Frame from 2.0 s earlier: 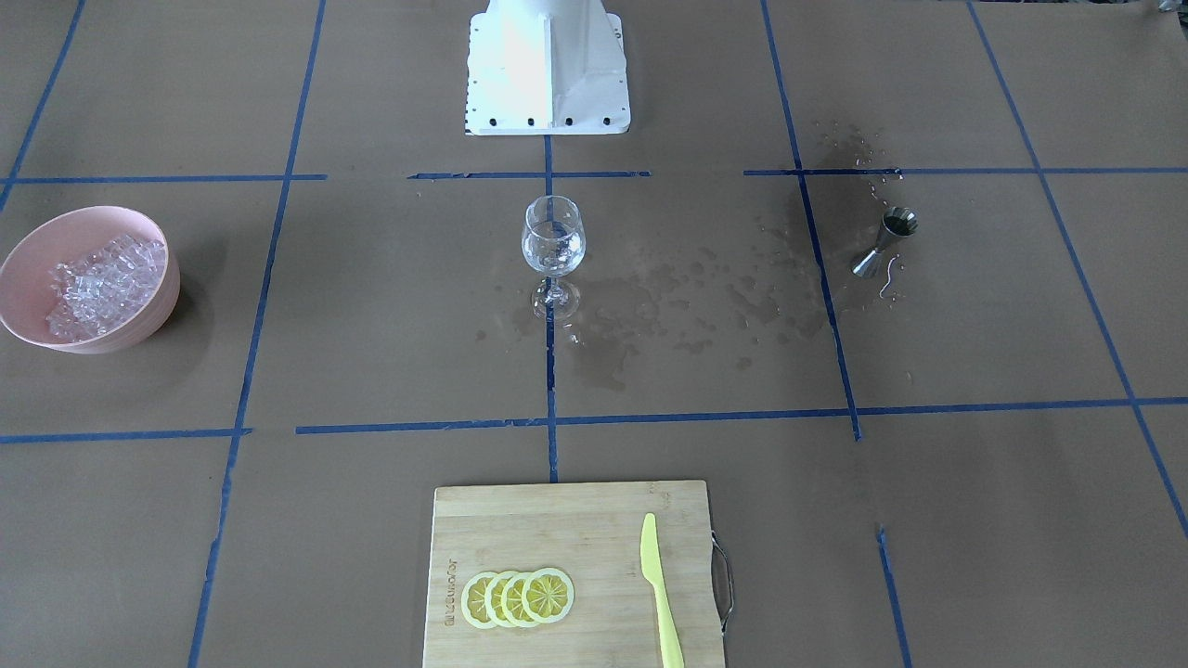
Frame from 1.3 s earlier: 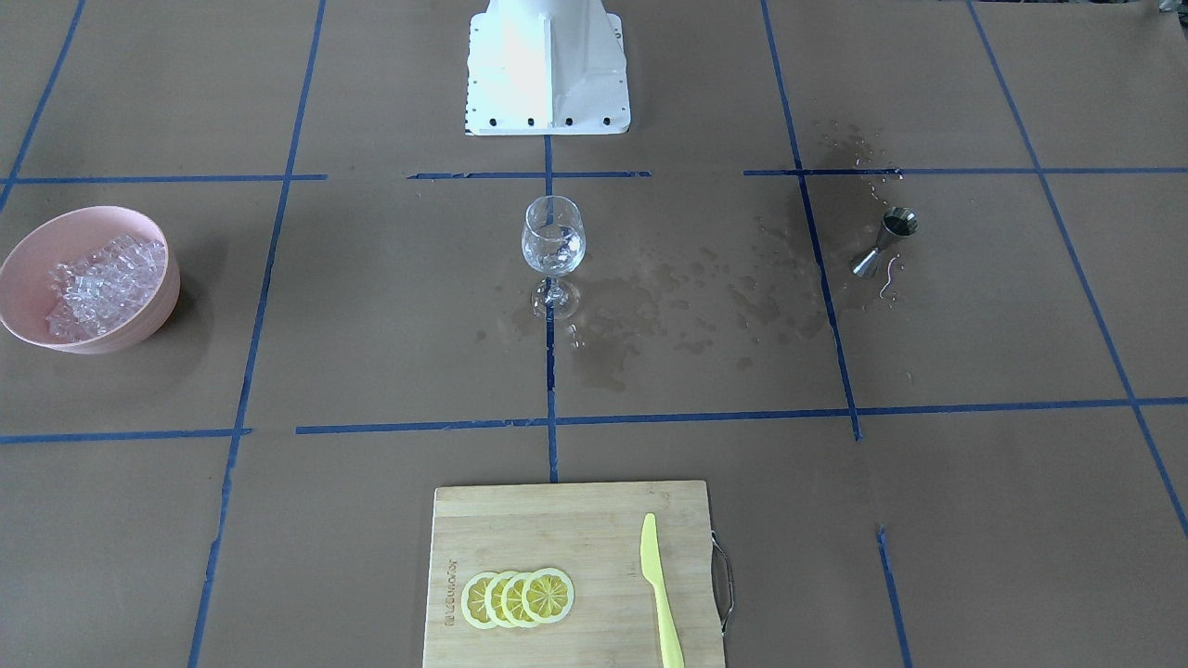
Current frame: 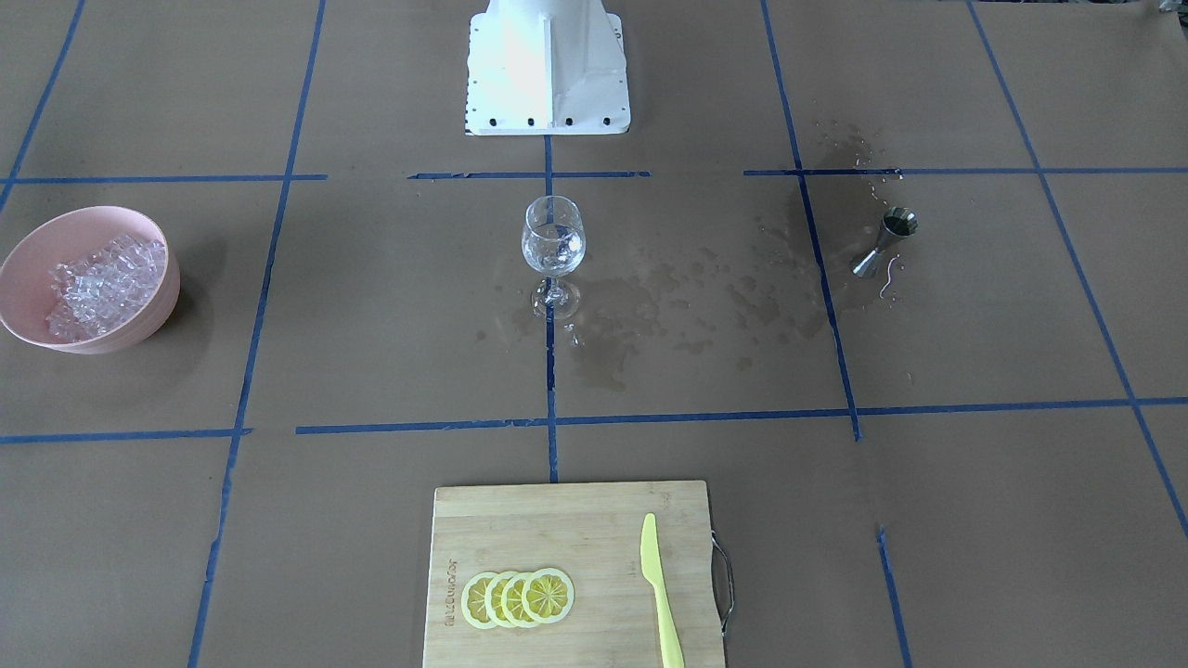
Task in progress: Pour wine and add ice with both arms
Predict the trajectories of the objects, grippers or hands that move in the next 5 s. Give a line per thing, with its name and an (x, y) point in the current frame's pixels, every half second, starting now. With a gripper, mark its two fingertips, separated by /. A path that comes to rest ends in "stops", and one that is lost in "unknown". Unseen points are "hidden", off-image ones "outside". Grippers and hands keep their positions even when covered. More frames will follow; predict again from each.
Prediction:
robot's left gripper: outside (1153, 260)/(1079, 233) (1022, 253)/(957, 231) (991, 233)/(929, 214) (956, 216)/(893, 203) (951, 215)/(888, 205) (930, 223)/(868, 212) (918, 239)/(857, 231) (911, 251)/(854, 245) (901, 255)/(861, 250) (902, 256)/(864, 252)

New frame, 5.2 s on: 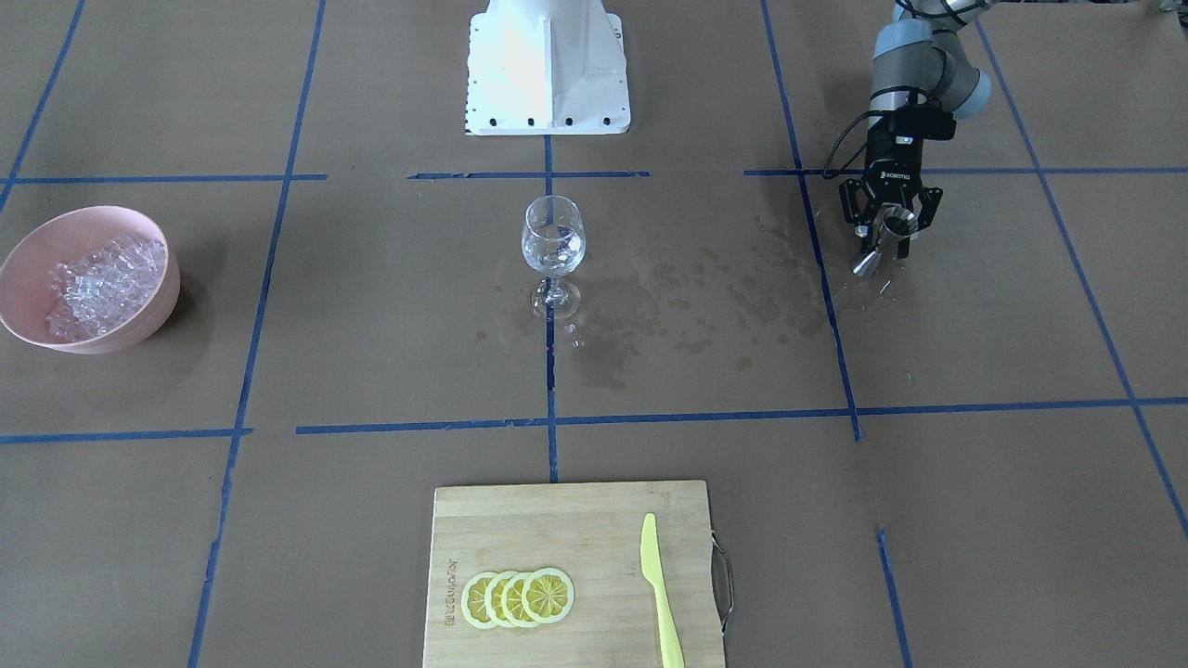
steel jigger: (885, 239) (878, 235) (871, 230) (864, 225) (780, 214) (690, 202) (642, 197) (627, 203) (613, 209) (607, 214) (607, 219)
robot's left gripper: (902, 257)/(866, 253) (891, 257)/(874, 255) (888, 251)/(874, 249) (839, 241)/(824, 238) (738, 227)/(722, 224) (679, 216)/(662, 215) (651, 211)/(634, 211) (634, 218)/(619, 220) (627, 225)/(614, 229) (618, 230)/(609, 236) (619, 233)/(614, 240)

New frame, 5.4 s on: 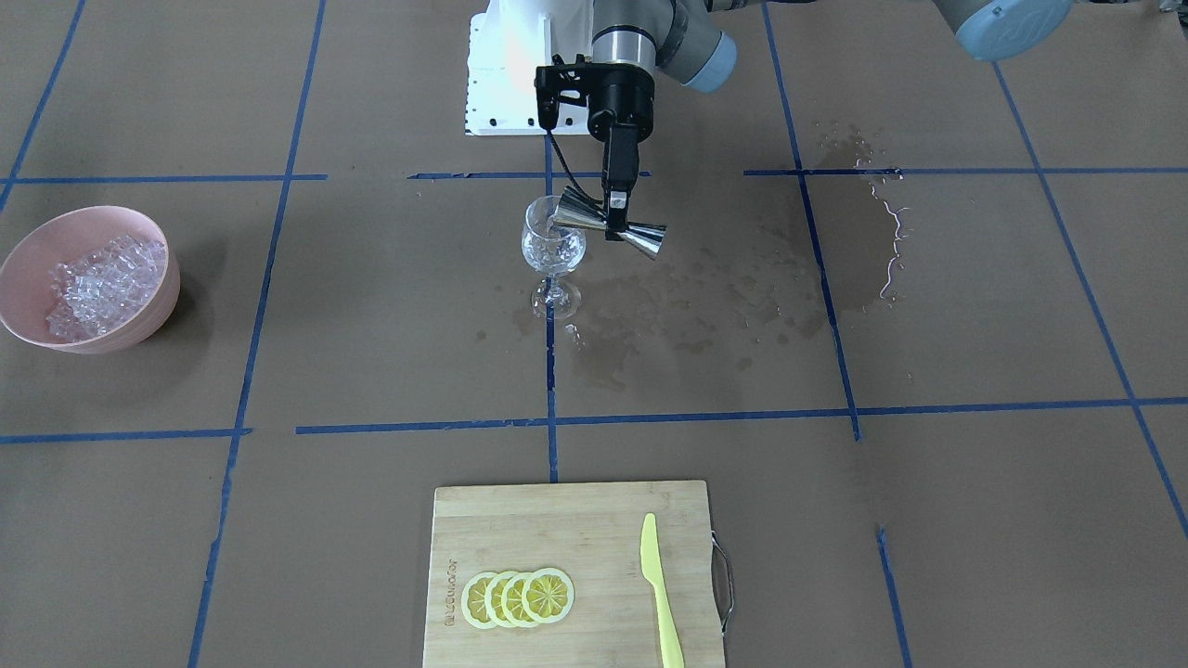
steel jigger: (607, 223) (617, 222) (662, 217) (772, 207) (822, 212) (856, 216) (857, 210) (857, 204) (843, 199) (835, 193) (835, 186)
robot's left gripper: (617, 232)/(616, 239) (615, 230)/(615, 237) (663, 230)/(659, 237) (782, 215)/(772, 223) (861, 216)/(848, 223) (872, 227)/(861, 234) (882, 219)/(868, 226) (878, 215)/(861, 220) (853, 214)/(835, 217) (834, 209)/(815, 209) (811, 202)/(793, 199)

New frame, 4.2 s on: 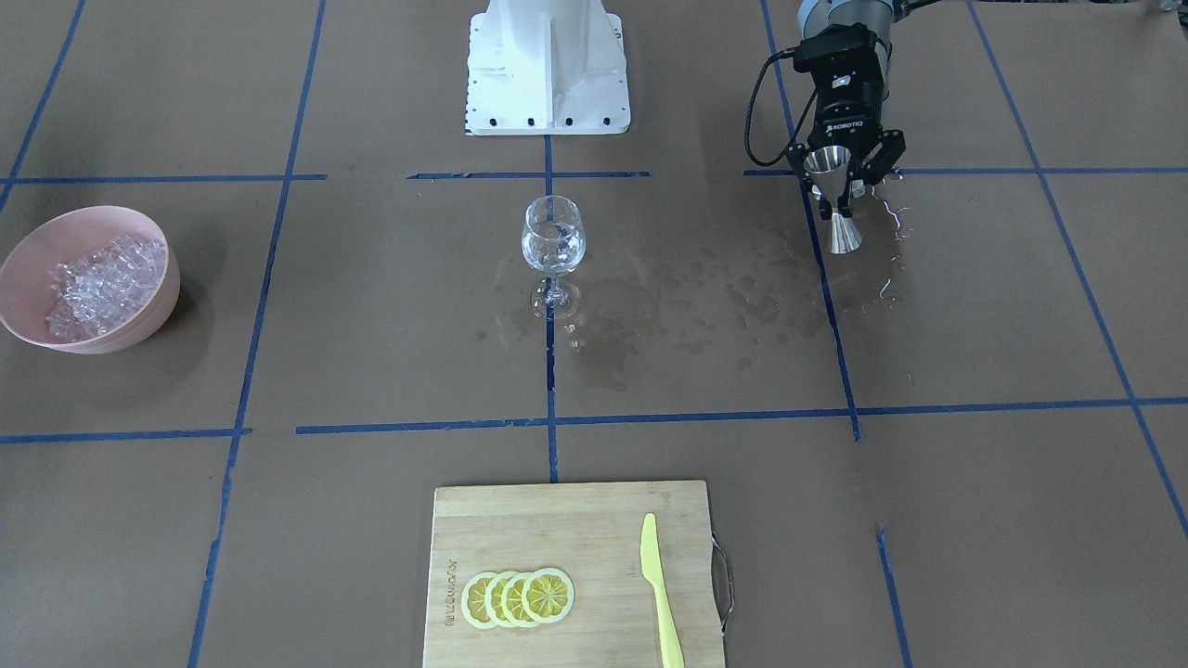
steel jigger: (835, 197) (835, 190) (835, 183) (841, 181) (869, 193) (897, 205) (914, 214) (917, 219) (906, 219) (895, 219) (888, 218)
robot's left gripper: (845, 213)/(828, 215) (824, 206)/(806, 205) (809, 201)/(791, 197) (849, 196)/(832, 192) (882, 211)/(866, 207) (909, 229)/(894, 225) (910, 233)/(896, 228) (909, 237)/(895, 232) (892, 234)/(879, 228) (884, 234)/(871, 229) (885, 236)/(867, 228)

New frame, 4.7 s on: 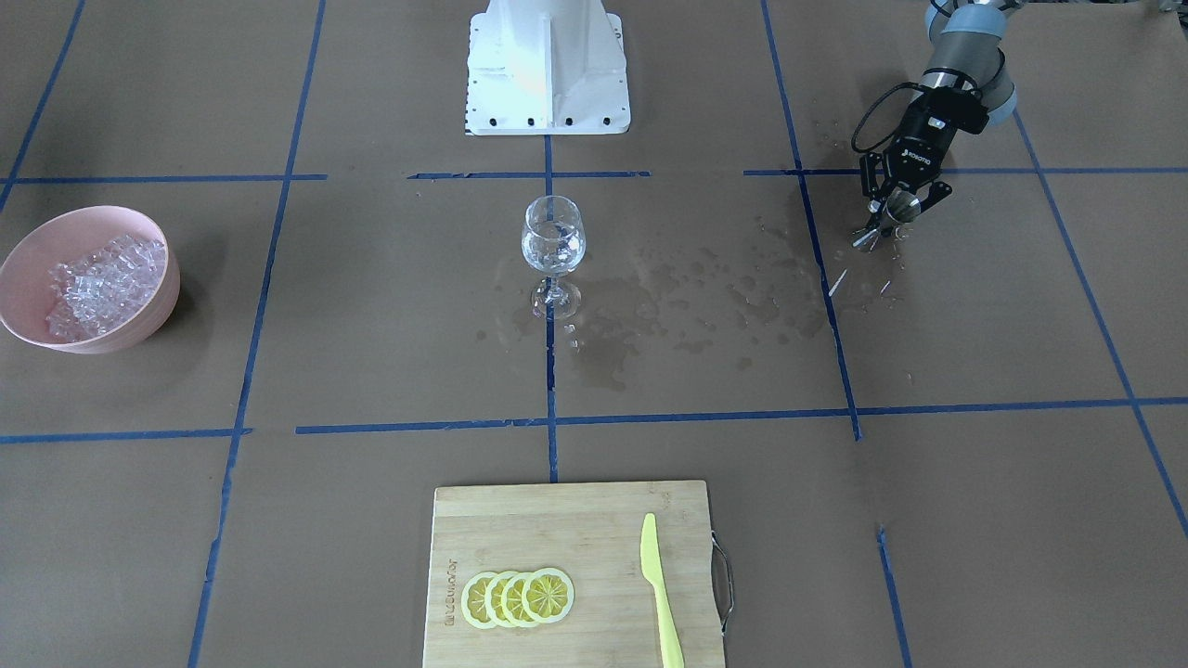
clear ice cube: (97, 286) (97, 286) (97, 286) (97, 286) (97, 286) (97, 286) (97, 286) (105, 276) (119, 258) (220, 240) (320, 232)
robot's left gripper: (882, 235)/(870, 230) (895, 237)/(861, 222) (915, 229)/(862, 203) (985, 198)/(930, 171) (1054, 217)/(992, 192) (1094, 259)/(1028, 235) (1097, 266)/(1031, 241) (1099, 265)/(1032, 240) (1098, 261)/(1031, 235) (1114, 278)/(1049, 249) (1143, 295)/(1079, 265)
robot's right gripper: outside outside outside outside (76, 256)/(13, 272) (133, 270)/(76, 280) (123, 285)/(77, 290) (114, 288)/(99, 290) (140, 258)/(126, 262) (236, 240)/(222, 244) (369, 229)/(354, 231)

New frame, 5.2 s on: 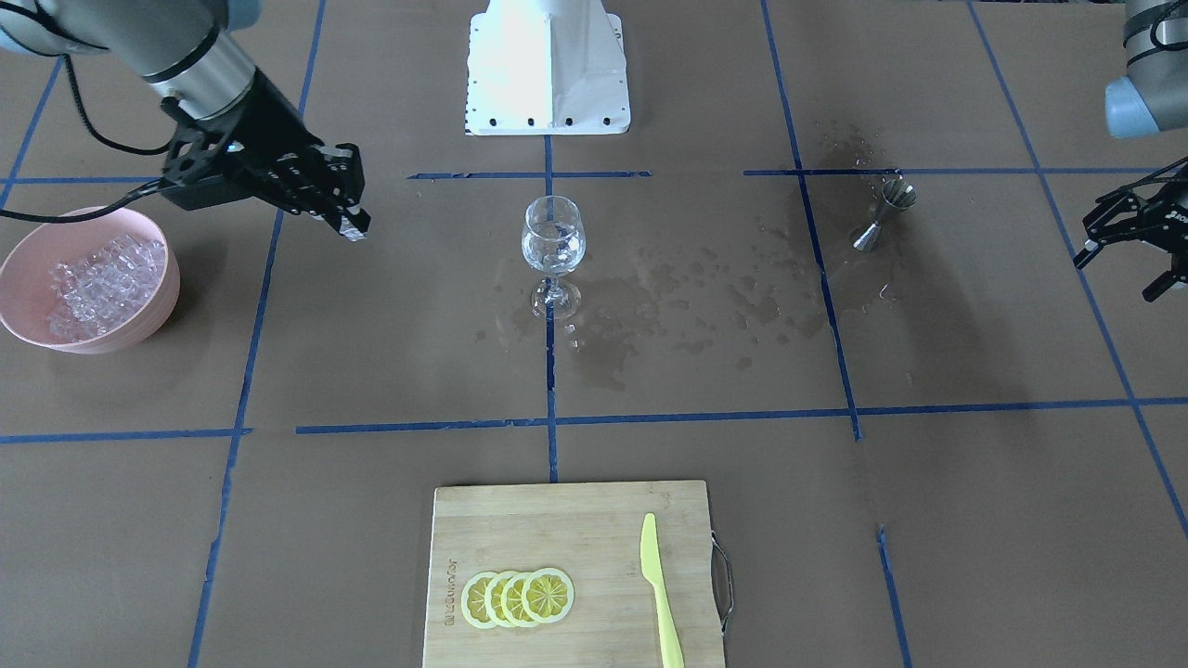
clear ice cube: (353, 230) (461, 211) (539, 201) (551, 211) (552, 225) (553, 239) stops
robot's left gripper: (1148, 295)/(1084, 264) outside/(1141, 235) outside/(1147, 229) outside/(1147, 228) outside/(1143, 242) outside/(1127, 254) outside outside outside outside outside
robot's right gripper: (418, 219)/(402, 221) (530, 196)/(513, 198) (568, 204)/(551, 205) (572, 204)/(552, 206) (547, 197)/(489, 202) (333, 252)/(260, 258) (64, 301)/outside outside outside stops

